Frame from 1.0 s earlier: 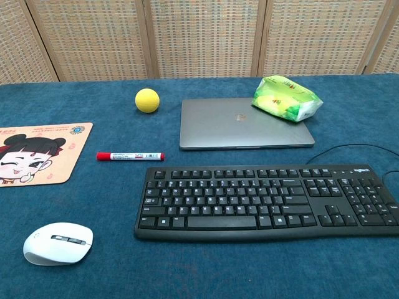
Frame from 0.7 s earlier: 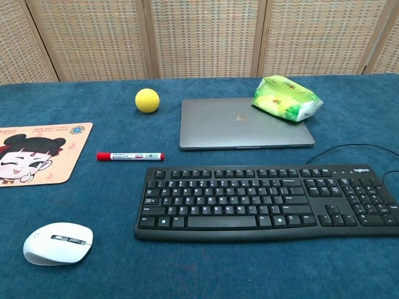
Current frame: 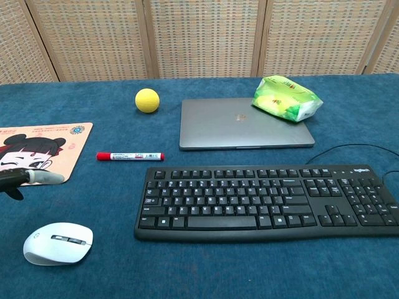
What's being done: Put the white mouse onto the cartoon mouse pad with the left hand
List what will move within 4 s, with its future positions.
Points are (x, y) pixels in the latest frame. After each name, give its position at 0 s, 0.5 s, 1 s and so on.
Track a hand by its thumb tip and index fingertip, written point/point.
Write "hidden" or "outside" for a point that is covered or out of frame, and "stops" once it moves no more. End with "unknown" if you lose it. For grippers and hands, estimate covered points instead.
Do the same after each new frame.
white computer mouse: (58, 244) (58, 244) (54, 239) (28, 181) (4, 139) (9, 144) (26, 147) (32, 145) (32, 145)
left robot hand: (0, 240)/(62, 179) (38, 273)/(89, 213) (54, 262)/(83, 221) (33, 193)/(47, 165) (19, 139)/(14, 127) (5, 148)/(27, 135) (0, 156)/(46, 140) (0, 146)/(44, 121) (0, 103)/(12, 68)

